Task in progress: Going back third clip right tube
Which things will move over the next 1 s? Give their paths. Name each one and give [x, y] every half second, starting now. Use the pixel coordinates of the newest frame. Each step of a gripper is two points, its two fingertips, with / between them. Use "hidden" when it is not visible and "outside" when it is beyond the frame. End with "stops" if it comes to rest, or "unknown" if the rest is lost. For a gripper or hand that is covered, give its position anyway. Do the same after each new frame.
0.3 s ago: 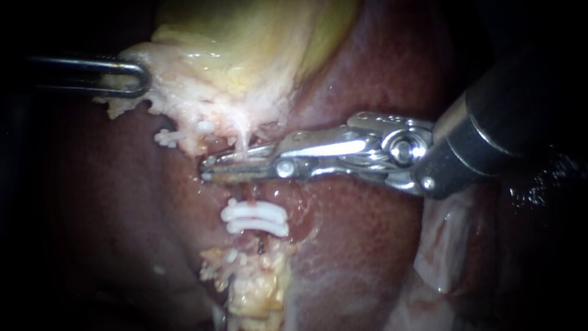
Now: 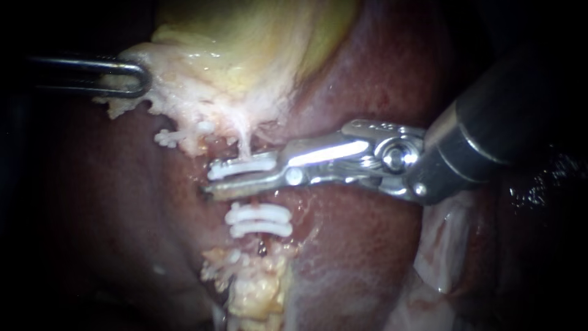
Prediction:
white surgical clip: [242, 167] [246, 156] [246, 156]
right gripper: [209, 168]/[203, 192] [226, 154]/[221, 186] [282, 154]/[279, 203]

